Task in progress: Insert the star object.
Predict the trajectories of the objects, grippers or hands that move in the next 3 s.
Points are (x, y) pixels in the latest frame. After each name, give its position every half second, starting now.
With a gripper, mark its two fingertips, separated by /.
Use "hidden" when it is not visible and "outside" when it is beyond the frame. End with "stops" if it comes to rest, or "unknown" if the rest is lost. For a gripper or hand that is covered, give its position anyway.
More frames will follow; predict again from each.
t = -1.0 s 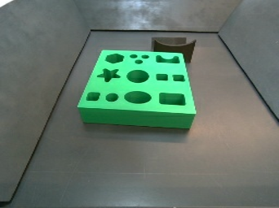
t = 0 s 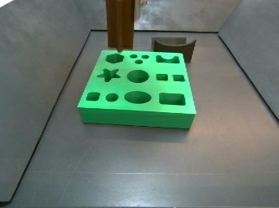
brown star peg: (120, 21) (113, 44) (110, 54) (105, 54) (107, 55) (107, 55) (104, 57)
robot gripper: (111, 12)/(136, 19) (103, 36)/(127, 43) (100, 45)/(124, 52) (96, 46)/(119, 53) (98, 47)/(121, 53) (97, 47)/(120, 54) (94, 49)/(118, 56)

